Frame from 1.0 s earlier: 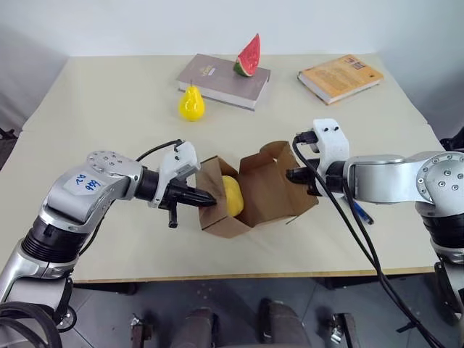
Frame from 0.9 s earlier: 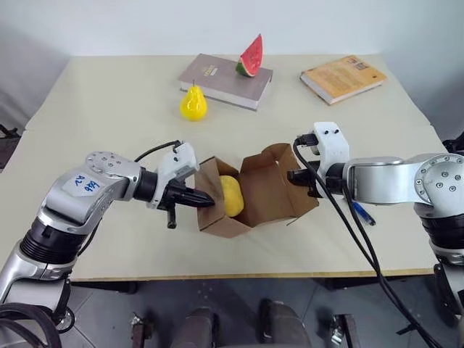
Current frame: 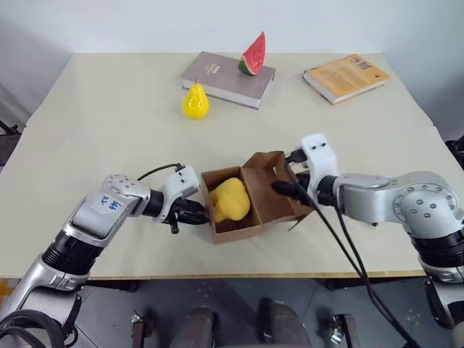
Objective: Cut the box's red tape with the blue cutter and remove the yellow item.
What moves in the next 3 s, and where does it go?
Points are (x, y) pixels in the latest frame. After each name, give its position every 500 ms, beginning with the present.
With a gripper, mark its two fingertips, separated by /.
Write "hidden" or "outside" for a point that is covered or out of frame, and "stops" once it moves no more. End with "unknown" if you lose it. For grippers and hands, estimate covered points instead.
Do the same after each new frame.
brown cardboard box: (254, 197) (260, 193) (263, 194) (265, 194) (260, 197) (257, 198) (255, 199)
yellow plush toy: (230, 200) (232, 199) (234, 197) (237, 196) (202, 186) (154, 178) (115, 169)
left gripper: (210, 220)/(207, 213) (217, 211)/(212, 198) (229, 203)/(224, 190) (241, 195)/(237, 182) (207, 185)/(197, 172) (162, 175)/(145, 161) (123, 167)/(98, 151)
right gripper: (271, 186)/(274, 183) (295, 184)/(303, 172) (317, 195)/(332, 172) (339, 207)/(360, 172) (339, 199)/(354, 164) (337, 186)/(346, 151) (331, 172)/(334, 138)

